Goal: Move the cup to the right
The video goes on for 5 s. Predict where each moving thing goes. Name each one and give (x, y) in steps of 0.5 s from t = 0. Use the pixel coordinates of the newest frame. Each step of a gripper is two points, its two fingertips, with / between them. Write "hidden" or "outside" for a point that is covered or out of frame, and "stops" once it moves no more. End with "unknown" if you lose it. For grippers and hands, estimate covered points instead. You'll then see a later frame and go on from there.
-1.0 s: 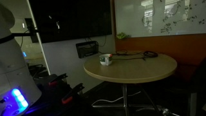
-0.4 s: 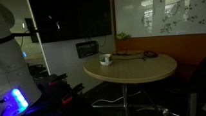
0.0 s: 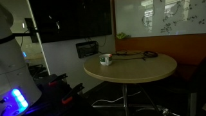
white and green cup: (106, 60) (106, 60) (106, 60) (106, 60) (106, 60) (106, 60) (106, 60) (106, 60) (105, 60) (111, 60) (122, 58)
gripper: (96, 3)/(89, 13) (97, 28)/(95, 30) (97, 39)/(97, 38) (97, 39)/(98, 39) (97, 40)/(98, 40) (97, 51)/(101, 49) (98, 58)/(102, 56) (101, 61)/(103, 60) (103, 61)/(103, 60) (108, 60)/(108, 59) (118, 59)/(119, 59)

